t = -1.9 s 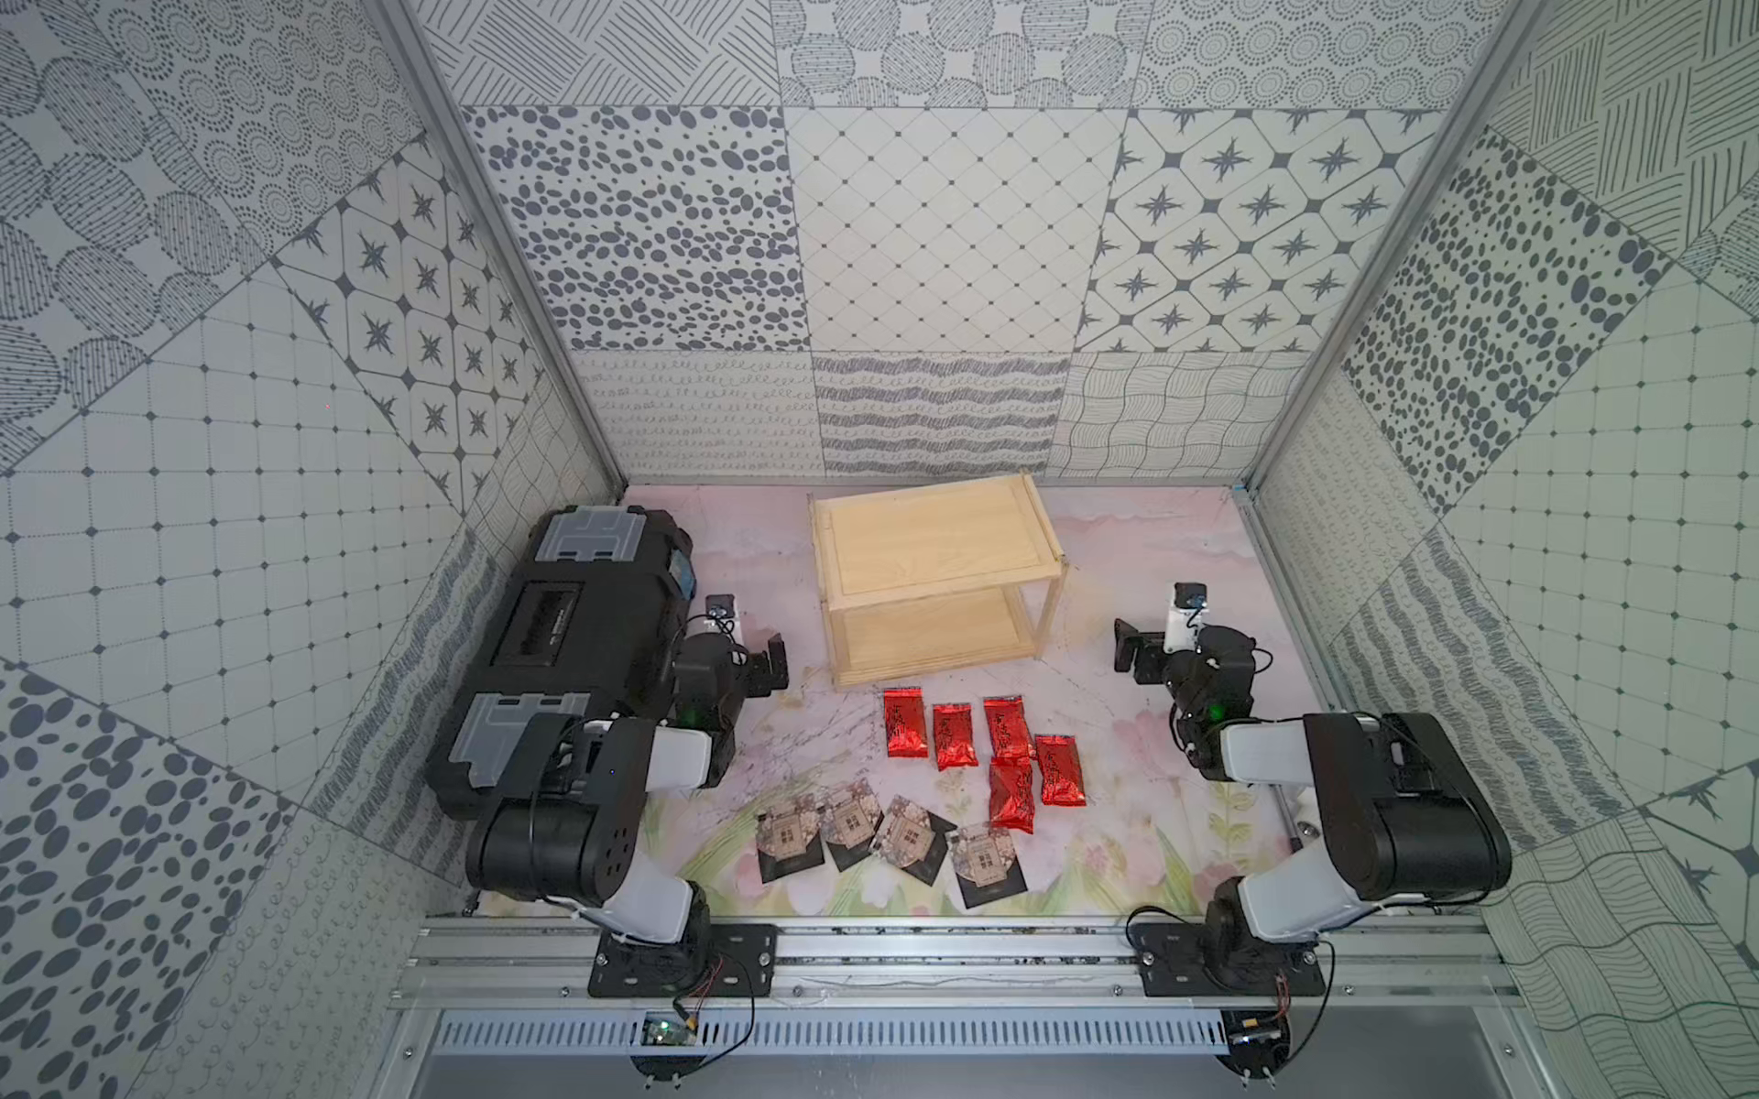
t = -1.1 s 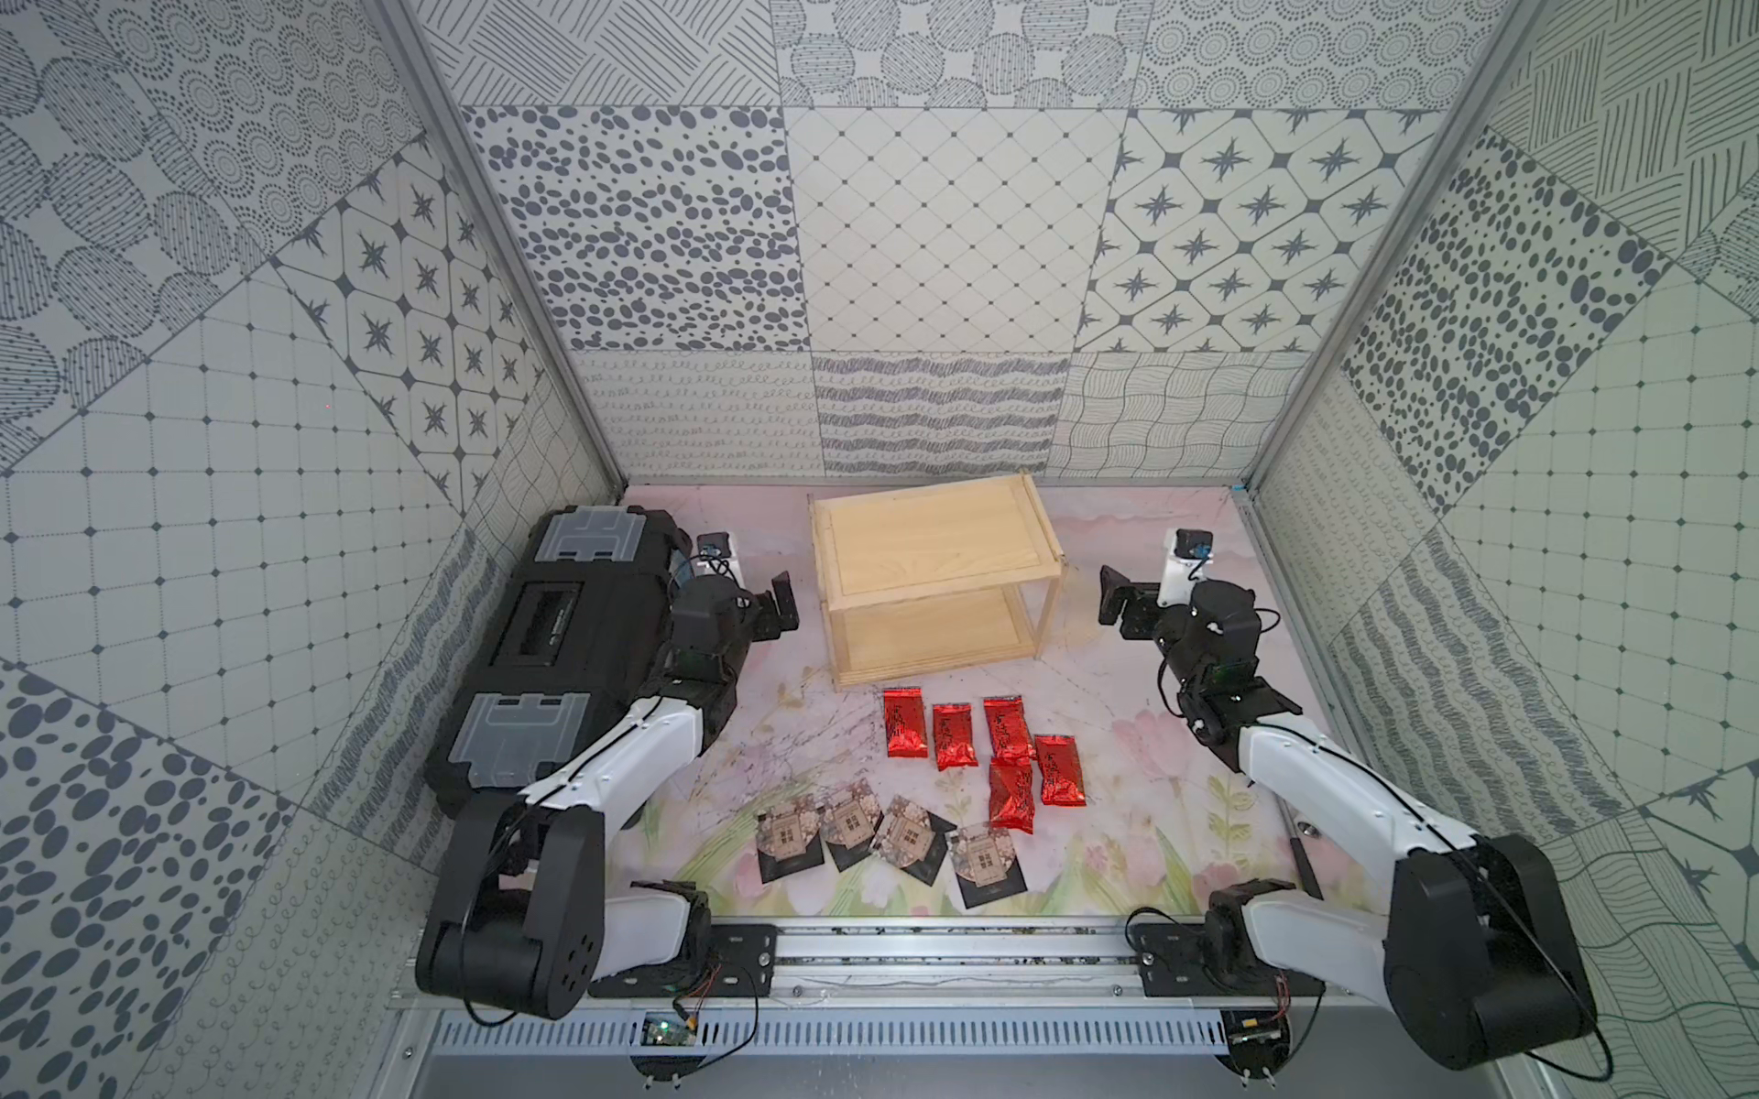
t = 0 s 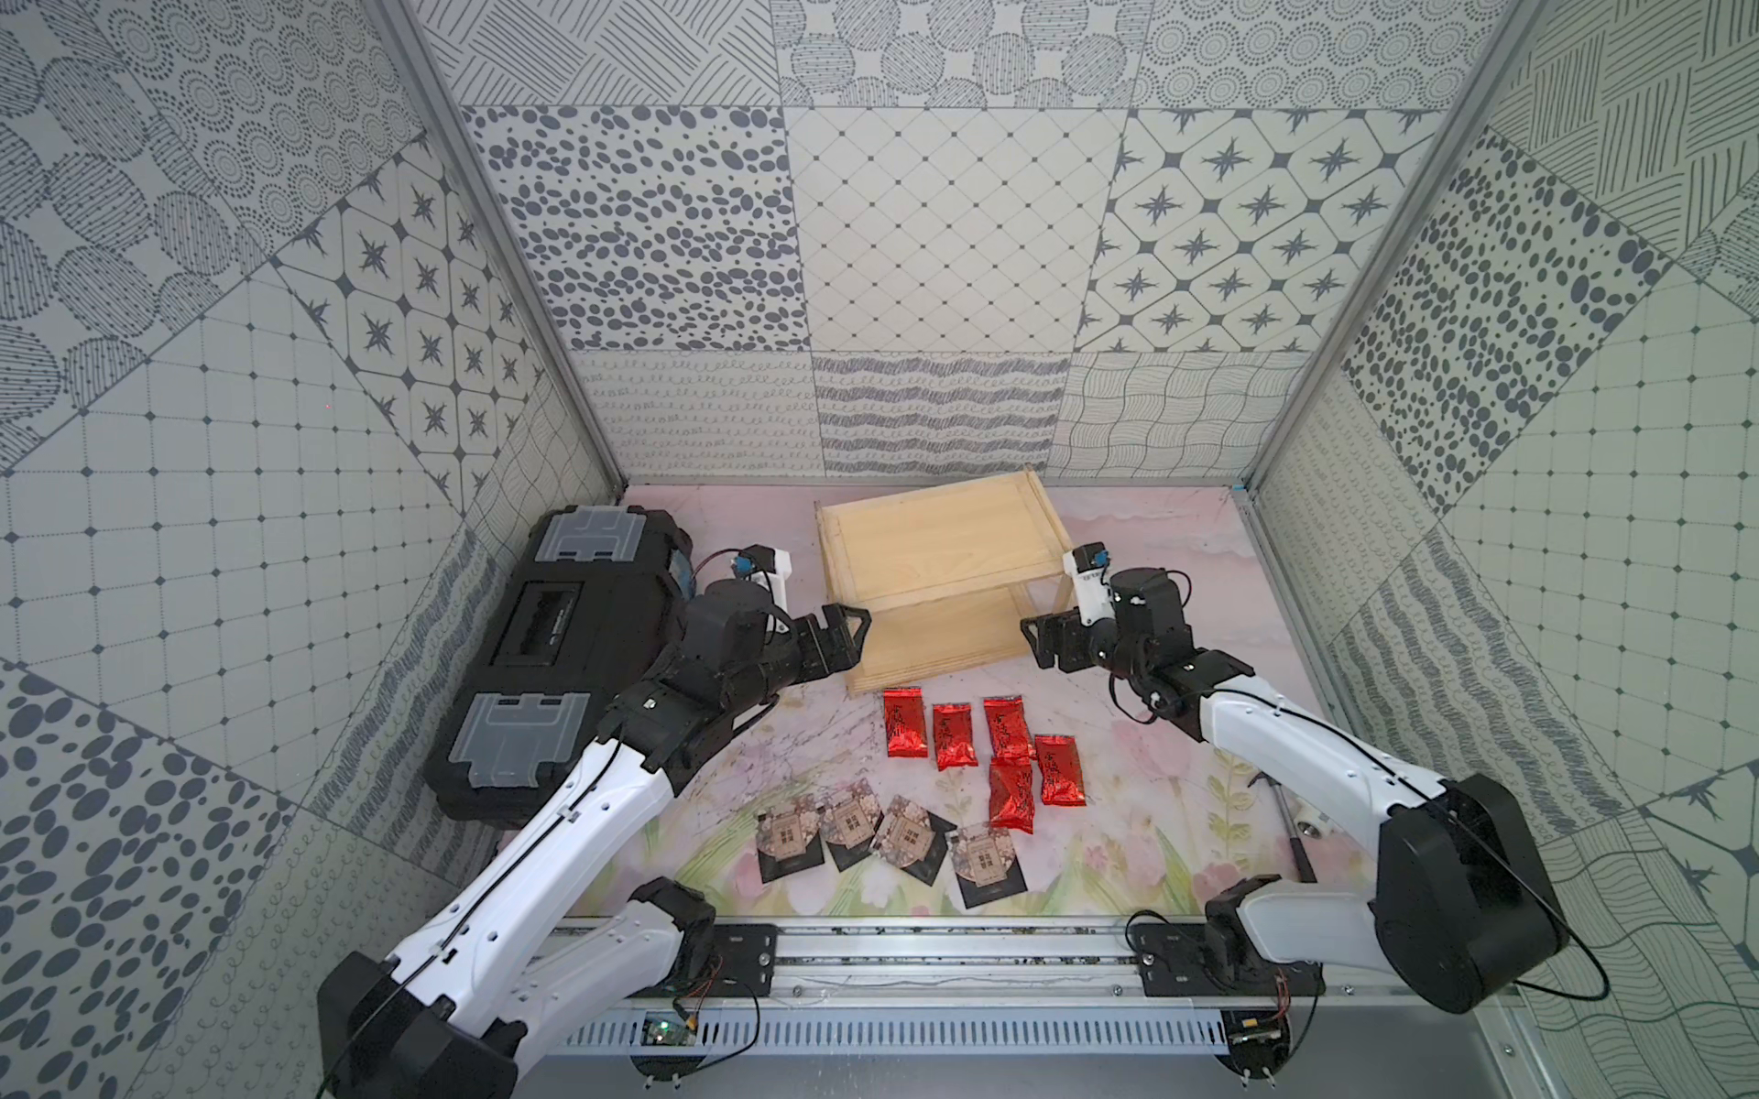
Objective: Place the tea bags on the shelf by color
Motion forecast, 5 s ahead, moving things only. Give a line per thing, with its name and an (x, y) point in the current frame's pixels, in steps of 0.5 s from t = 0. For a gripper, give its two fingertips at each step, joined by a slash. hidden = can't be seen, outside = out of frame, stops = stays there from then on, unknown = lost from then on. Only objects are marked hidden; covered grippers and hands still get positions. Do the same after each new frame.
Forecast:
red tea bag: (1058, 769) (1058, 769) (1058, 769) (1058, 769) (1058, 769) (1058, 769) (1058, 769) (1061, 768) (1070, 767) (1095, 741) (1093, 578)
robot's left gripper: (813, 627)/(867, 614) (825, 673)/(880, 667) (849, 621)/(886, 617) (835, 589)/(876, 580) (822, 605)/(869, 595) (826, 642)/(872, 631) (823, 653)/(872, 640) (820, 656)/(871, 643) (821, 645)/(873, 632) (815, 622)/(871, 611) (783, 545)/(844, 529)
robot's right gripper: (1023, 624)/(1073, 613) (1040, 620)/(1091, 613) (1026, 593)/(1069, 588) (1015, 585)/(1055, 583) (1026, 616)/(1070, 612) (1029, 721)/(1075, 717) (1040, 760)/(1088, 761) (1036, 764)/(1080, 765) (1047, 762)/(1082, 763) (1078, 741)/(1110, 744) (1085, 562)/(1120, 566)

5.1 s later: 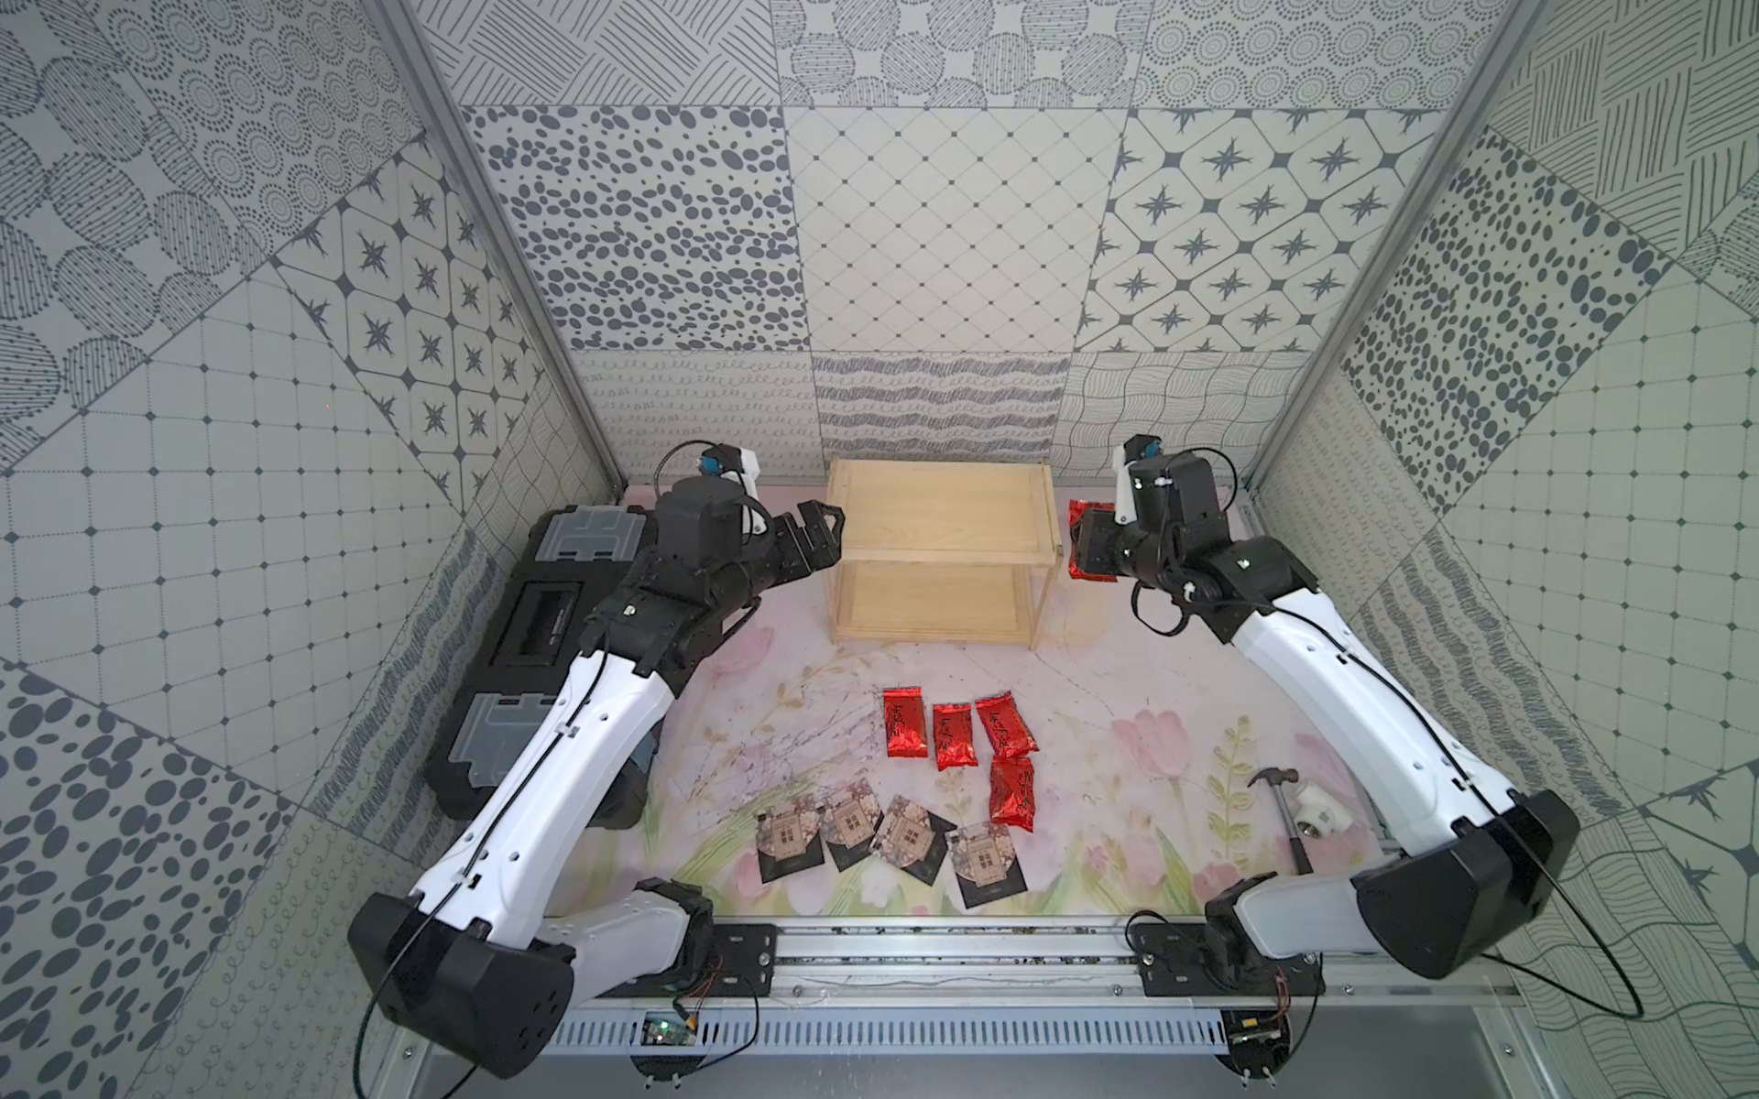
red tea bag: (1091, 541) (1014, 503) hidden hidden hidden hidden hidden (1025, 503) stops
robot's left gripper: (779, 534)/(840, 516) (785, 528)/(841, 506) (792, 534)/(847, 513) (797, 540)/(851, 519) (816, 548)/(865, 529) (833, 561)/(882, 543) (832, 560)/(882, 542) (823, 559)/(874, 541) (806, 600)/(859, 582) (801, 612)/(854, 592) (802, 614)/(855, 594)
robot's right gripper: (1073, 530)/(1107, 533) (998, 494)/(1030, 493) (1003, 495)/(1041, 494) (1004, 487)/(1052, 487) (1010, 495)/(1065, 493) (999, 498)/(1048, 492) (1002, 495)/(1050, 489) (1015, 549)/(1071, 542) (1007, 753)/(1062, 748) (989, 786)/(1042, 788) (999, 784)/(1036, 785)

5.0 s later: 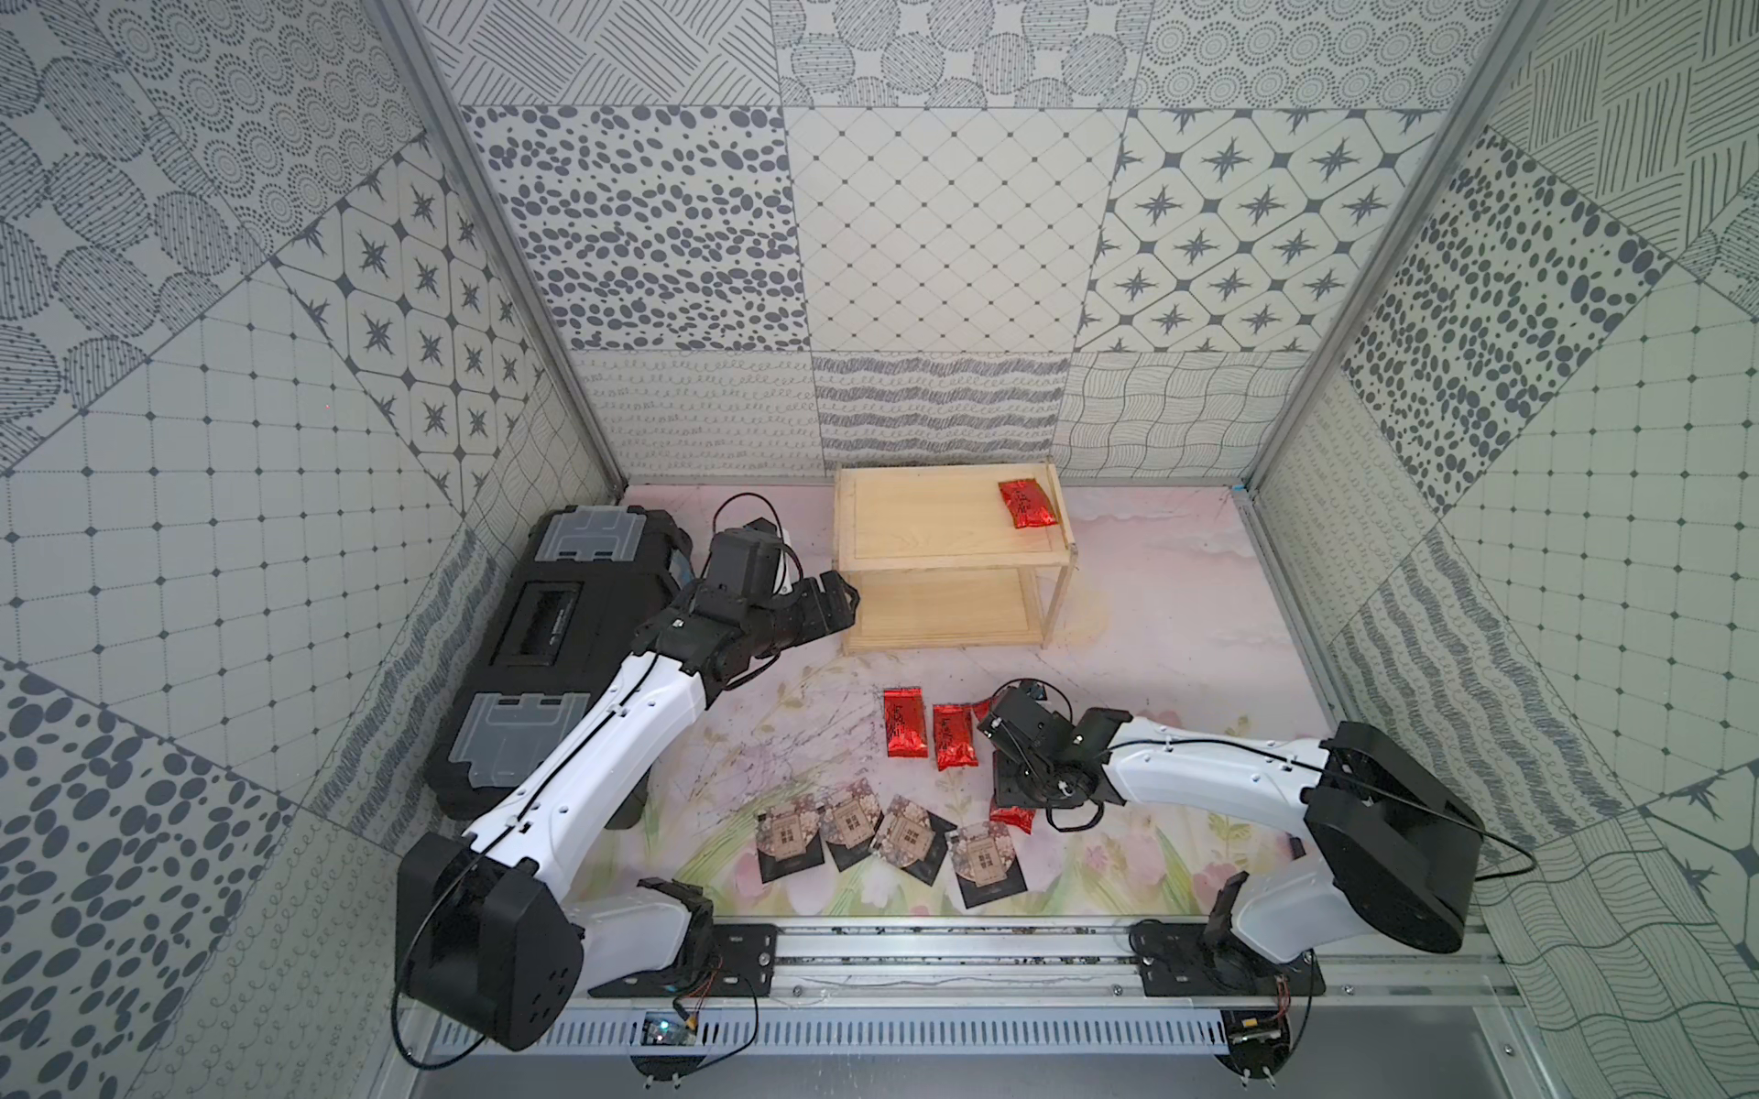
red tea bag: (1011, 791) (1031, 780) (1067, 680) (1002, 539) (976, 500) (974, 488) (976, 486) (978, 489) (982, 497) (988, 508) (989, 511)
robot's right gripper: (999, 784)/(1036, 785) (1017, 769)/(1050, 771) (1065, 689)/(1100, 690) (987, 516)/(1019, 505) (959, 489)/(989, 473) (963, 487)/(996, 470) (954, 462)/(989, 448) (958, 458)/(975, 453) (960, 479)/(976, 475) (975, 487)/(997, 483) (969, 463)/(997, 458)

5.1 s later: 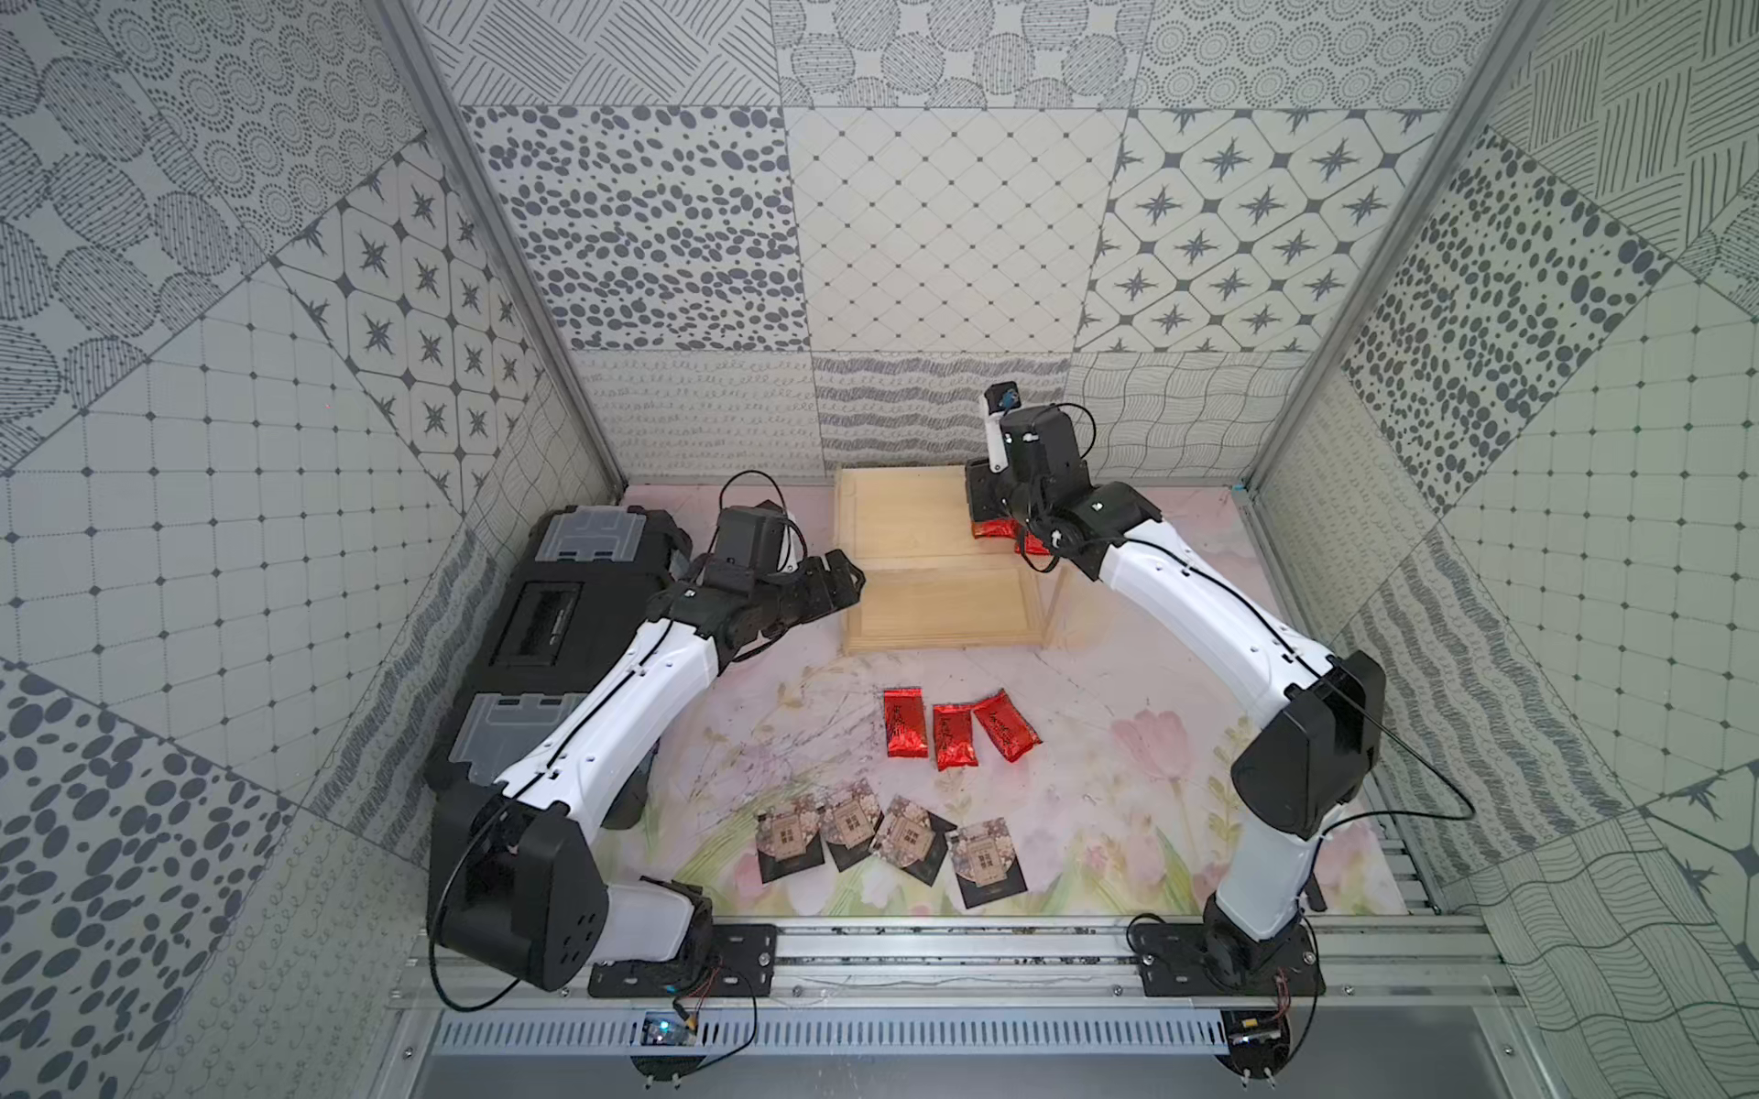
red tea bag: (1003, 725) (1003, 725) (1003, 725) (1003, 725) (1008, 723) (1016, 693) (1019, 627) (1022, 560) (946, 497) stops
robot's left gripper: (808, 597)/(860, 576) (814, 633)/(867, 615) (802, 653)/(857, 636) (800, 655)/(857, 638) (799, 655)/(856, 638) (800, 651)/(857, 634) (799, 642)/(857, 625) (799, 628)/(858, 611) stops
robot's right gripper: (966, 470)/(994, 464) (995, 665)/(1034, 643) (992, 734)/(1040, 710) (982, 733)/(1025, 711) (989, 726)/(1025, 709) (1002, 717)/(1036, 704) (1046, 683)/(1083, 676) (1002, 544)/(1036, 539) (928, 497)/(962, 492) stops

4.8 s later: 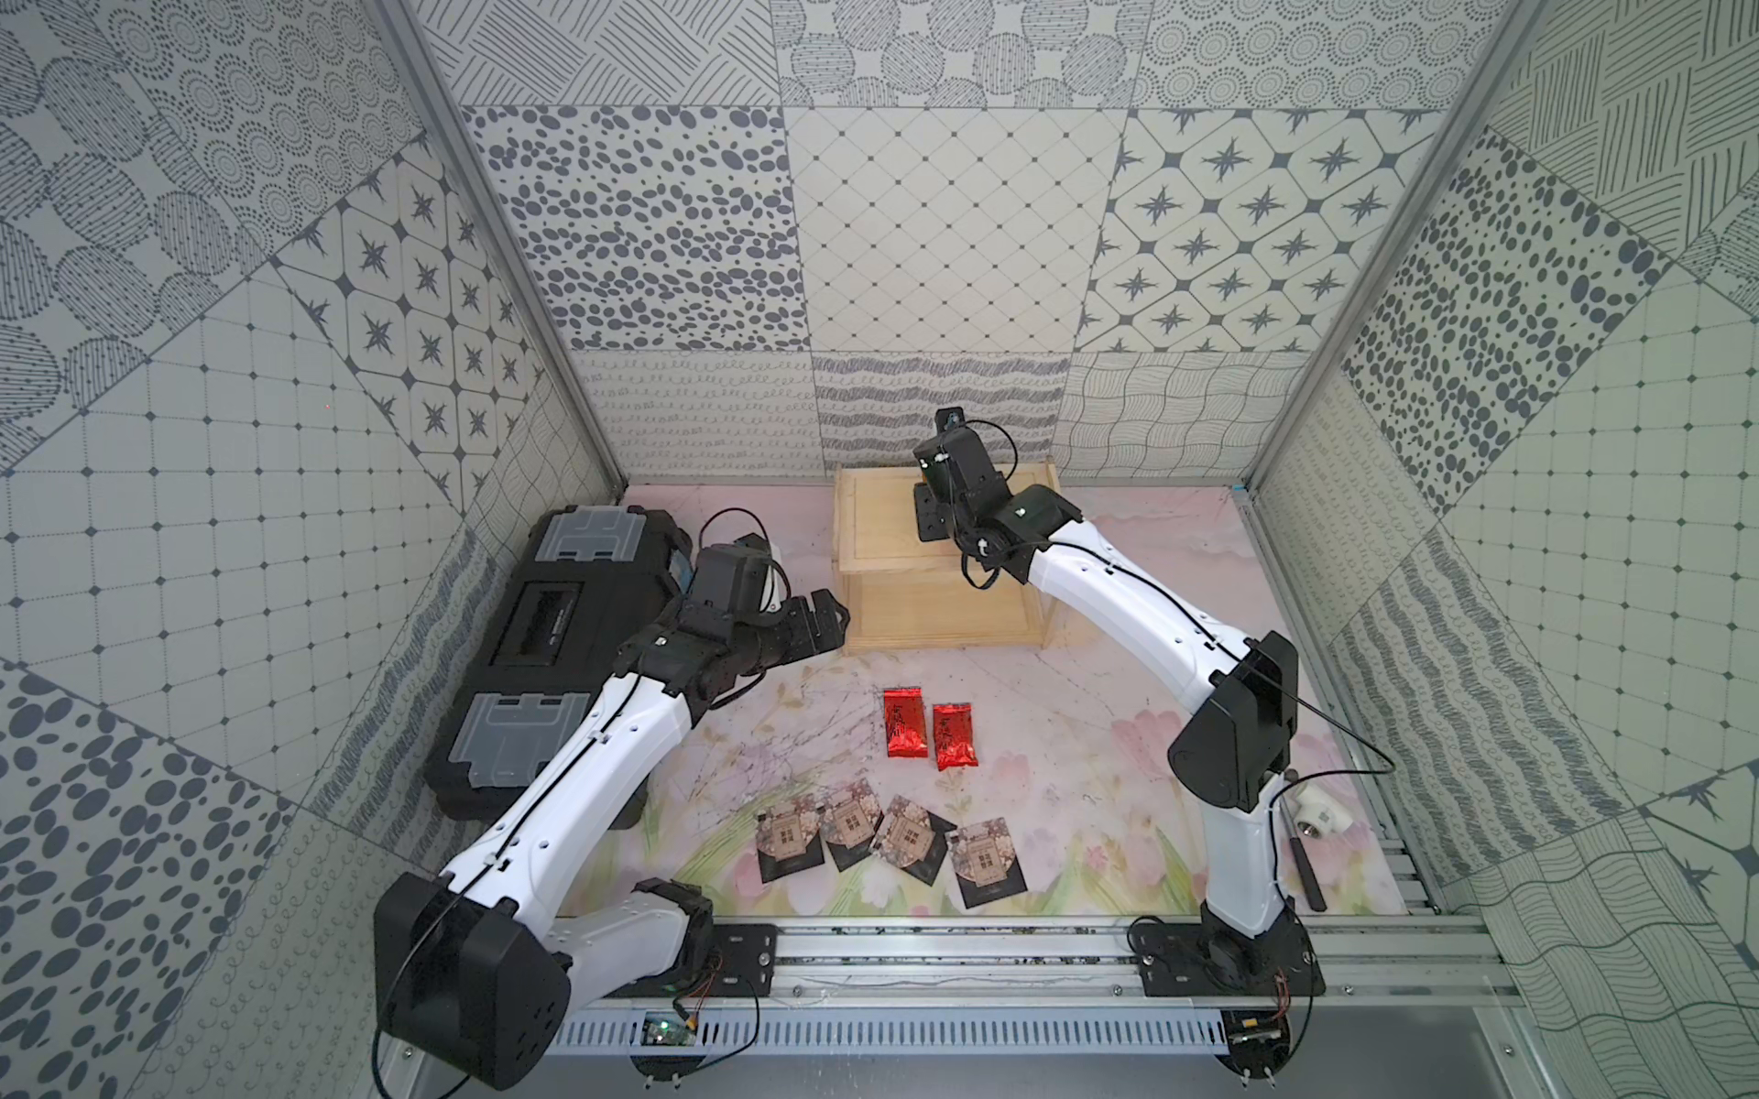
robot's left gripper: (788, 631)/(847, 613) (787, 633)/(845, 614) (786, 634)/(844, 615) (786, 636)/(844, 617) (791, 642)/(844, 624) (802, 676)/(855, 660) stops
robot's right gripper: (927, 496)/(962, 491) (927, 506)/(964, 501) (924, 510)/(967, 504) (912, 494)/(953, 486) (924, 538)/(960, 527) (944, 699)/(984, 688) (931, 725)/(978, 713) (934, 731)/(978, 720) (937, 734)/(979, 724) (942, 731)/(978, 723) (956, 728)/(989, 721)

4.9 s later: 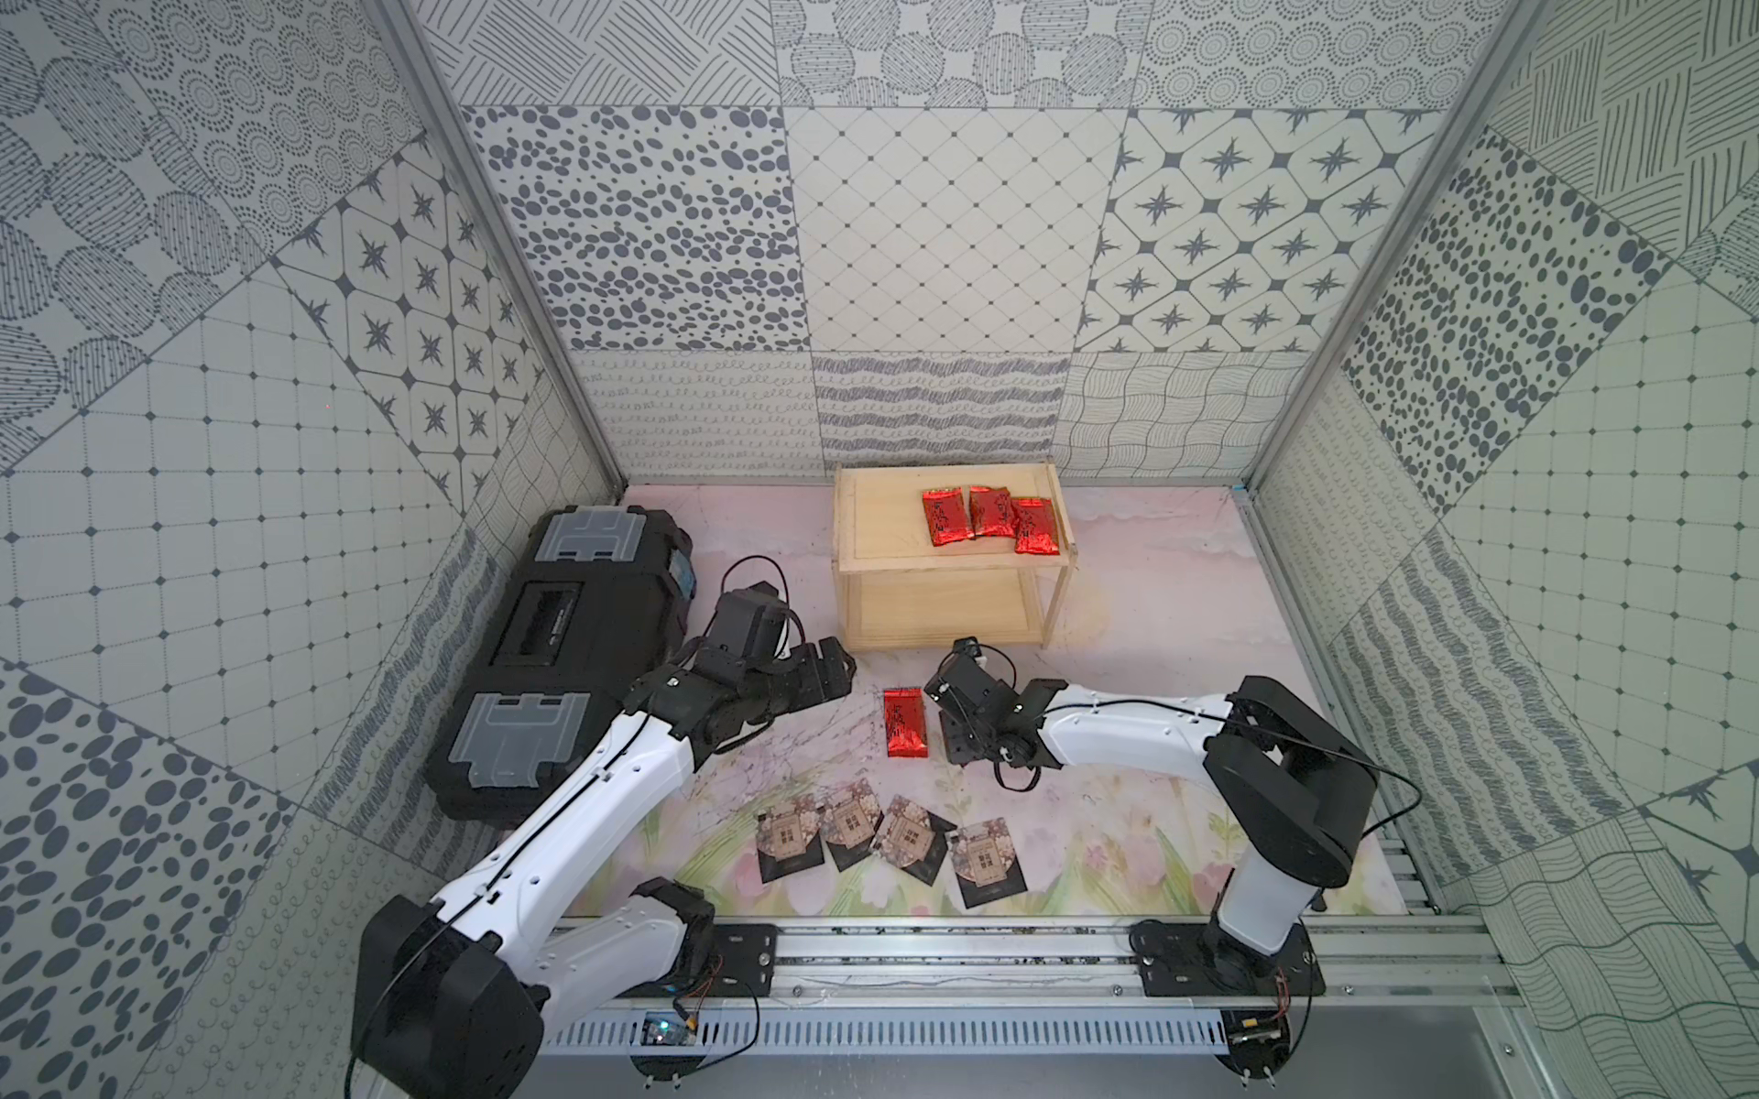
red tea bag: hidden hidden hidden (1036, 709) (1056, 691) (1053, 629) (1000, 556) (930, 497) (906, 491) hidden hidden
robot's left gripper: (798, 680)/(854, 661) (796, 671)/(853, 652) (794, 670)/(852, 651) (794, 660)/(853, 642) (793, 649)/(854, 631) (796, 631)/(857, 614) stops
robot's right gripper: (951, 730)/(985, 723) (978, 717)/(1012, 712) (1004, 715)/(1040, 712) (1016, 709)/(1051, 706) (1043, 700)/(1079, 699) (1032, 627)/(1071, 625) (987, 552)/(1026, 547) (907, 487)/(943, 479) (888, 491)/(924, 485) stops

